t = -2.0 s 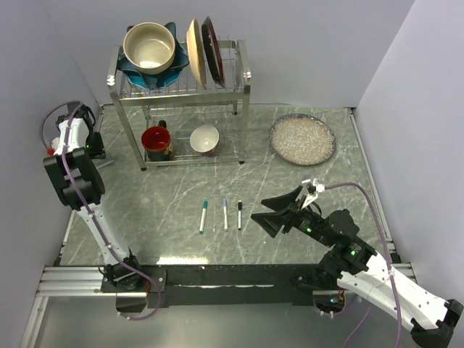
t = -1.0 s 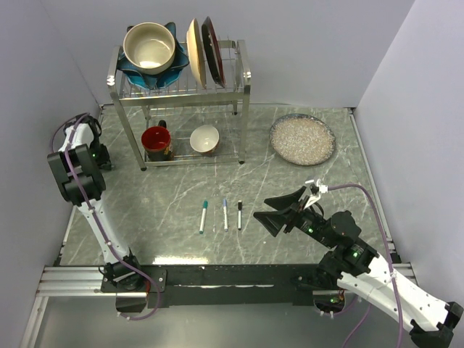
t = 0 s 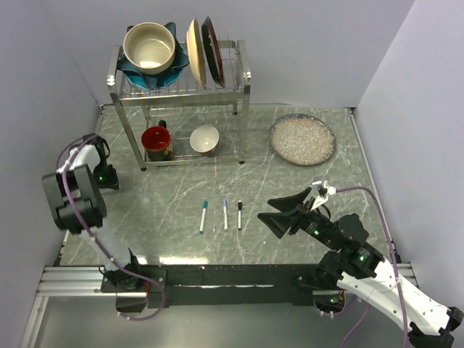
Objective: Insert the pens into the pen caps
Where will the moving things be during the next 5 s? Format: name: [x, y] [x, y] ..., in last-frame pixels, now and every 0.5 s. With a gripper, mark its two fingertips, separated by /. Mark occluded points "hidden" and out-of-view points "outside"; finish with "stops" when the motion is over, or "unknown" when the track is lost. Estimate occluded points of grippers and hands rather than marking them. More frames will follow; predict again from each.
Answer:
white pen body: [110, 187] [150, 205] [170, 209] [174, 209] [174, 209] [174, 209] [174, 209] [174, 209] [176, 209] [194, 204] [220, 196]
robot's left gripper: [117, 188]/[117, 188] [157, 204]/[157, 204] [176, 211]/[176, 211] [179, 215]/[181, 207] [173, 184]/[187, 167] [188, 157]/[201, 176] [177, 189]/[179, 202] [174, 199]/[176, 210] [176, 208]/[176, 209] [203, 194]/[203, 194] [221, 200]/[221, 200]
robot's right gripper: [258, 213]/[267, 201] [260, 212]/[269, 202] [260, 211]/[269, 202] [263, 212]/[272, 202] [264, 212]/[273, 202] [265, 213]/[273, 203] [267, 214]/[276, 204] [268, 215]/[277, 205] [270, 215]/[278, 205] [266, 212]/[275, 204] [249, 202]/[256, 192]

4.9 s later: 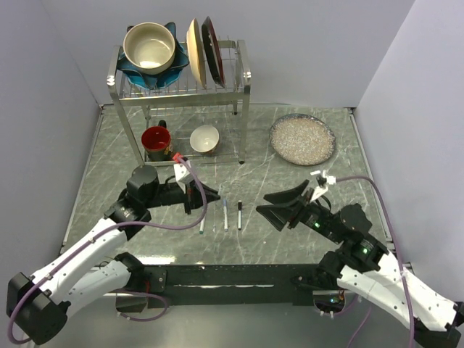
white pen body: [220, 194] [222, 202] [221, 206] [221, 209] [219, 199] [214, 187] [219, 182] [224, 190] [224, 197] [221, 201] [219, 204]
robot's left gripper: [219, 196]/[219, 196] [224, 203]/[224, 203] [223, 206]/[223, 206] [224, 202]/[224, 212] [227, 209]/[227, 210] [225, 195]/[225, 195] [228, 188]/[228, 189] [233, 197]/[233, 198] [230, 201]/[230, 202] [229, 203]/[229, 204] [223, 207]/[223, 207]
robot's right gripper: [256, 206]/[263, 196] [223, 204]/[232, 193] [220, 196]/[227, 190] [219, 196]/[219, 196] [218, 189]/[218, 189] [230, 185]/[236, 182] [258, 166]/[275, 178] [287, 185]/[292, 197] [291, 197]/[293, 206] [291, 196]/[293, 204] [292, 199]/[293, 202]

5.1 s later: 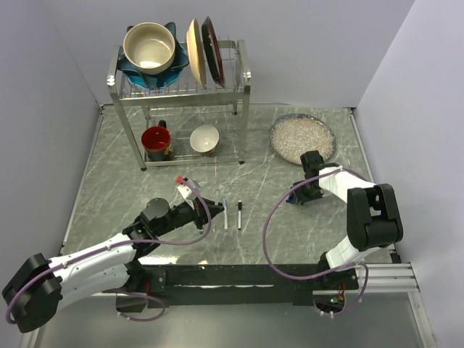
white pen body: [218, 205] [223, 209] [230, 215] stops
blue pen cap: [290, 200] [288, 189] [249, 185] [239, 193] [235, 197] stops
robot's left gripper: [223, 206]/[223, 207] [229, 213]/[229, 213] [236, 223]/[237, 223] stops
robot's right gripper: [292, 199]/[293, 202] [289, 184]/[291, 186] [249, 182]/[250, 181] [238, 192]/[239, 190] [234, 196]/[235, 194] stops

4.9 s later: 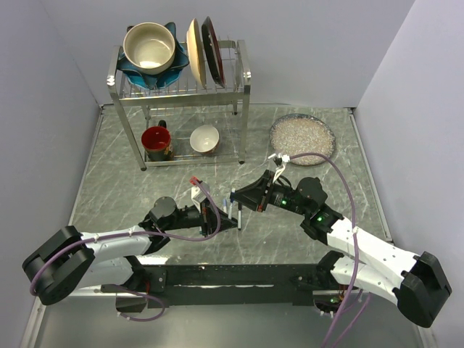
white pen body: [231, 213] [231, 213] [231, 215] [235, 215] [233, 217] [227, 217] [223, 217] [216, 198] [202, 201] hidden hidden
blue pen cap: [233, 196] [233, 196] [233, 201] [236, 202] [235, 205] [229, 205] [226, 207] [216, 186] [201, 188] hidden hidden
robot's left gripper: [237, 223]/[237, 224] [237, 223]/[237, 223] [237, 225]/[237, 225] [240, 225]/[240, 225] [237, 227]/[238, 227] [233, 226]/[233, 227] [228, 227]/[228, 228] [226, 208]/[226, 208] [207, 205]/[208, 205] [195, 225]/[197, 224] [187, 222]/[197, 220]
robot's right gripper: [231, 195]/[232, 193] [231, 196]/[232, 195] [231, 201]/[232, 200] [233, 204]/[234, 202] [233, 207]/[234, 206] [226, 208]/[227, 207] [224, 210]/[225, 208] [223, 215]/[227, 209] [249, 213]/[255, 205] [256, 214]/[264, 206] [260, 215]/[269, 206]

